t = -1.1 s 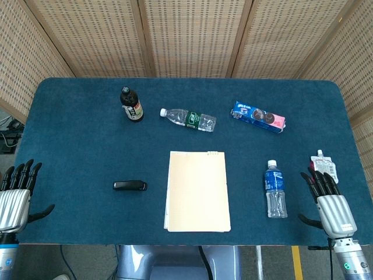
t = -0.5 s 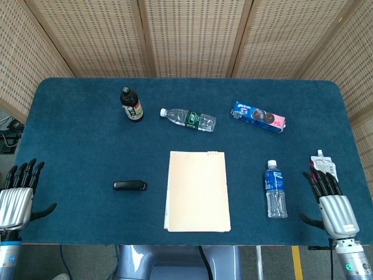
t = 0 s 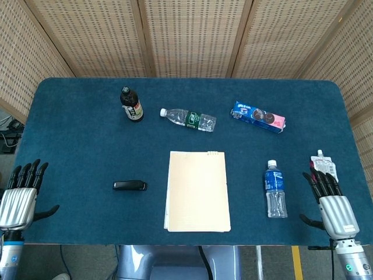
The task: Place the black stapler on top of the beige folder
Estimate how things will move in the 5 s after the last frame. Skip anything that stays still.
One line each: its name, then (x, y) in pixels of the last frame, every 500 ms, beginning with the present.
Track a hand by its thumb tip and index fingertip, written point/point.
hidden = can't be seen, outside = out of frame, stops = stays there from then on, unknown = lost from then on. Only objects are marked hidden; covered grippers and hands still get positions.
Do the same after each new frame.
black stapler: (130, 185) (130, 185) (130, 185) (130, 185) (130, 185) (133, 184) (137, 181) (158, 176) (184, 184) (196, 192) (197, 194)
left robot hand: (59, 206)/(47, 163) (79, 199)/(75, 156) (108, 193)/(111, 160) (123, 192)/(126, 167) (132, 192)/(134, 172) (137, 191)/(139, 174) (142, 189)/(143, 173) (163, 184)/(165, 169) (189, 191)/(193, 174) (200, 198)/(205, 181) (202, 201)/(212, 181)
right robot hand: (300, 215)/(303, 173) (301, 214)/(305, 171) (302, 212)/(309, 170) (304, 211)/(312, 169) (305, 211)/(314, 168) (306, 211)/(314, 168) (306, 211)/(315, 168) (307, 211)/(316, 167) (310, 209)/(322, 166) (313, 208)/(327, 165) (315, 208)/(329, 164)

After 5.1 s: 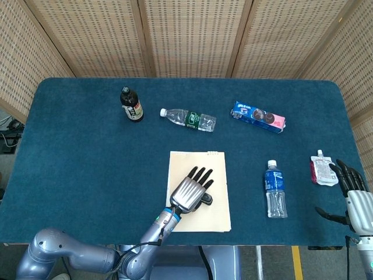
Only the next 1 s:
left robot hand: (202, 201)/(213, 181) (180, 190)/(191, 161) (121, 185)/(124, 149)
right robot hand: (315, 208)/(329, 164) (314, 208)/(327, 165) (310, 209)/(321, 166)

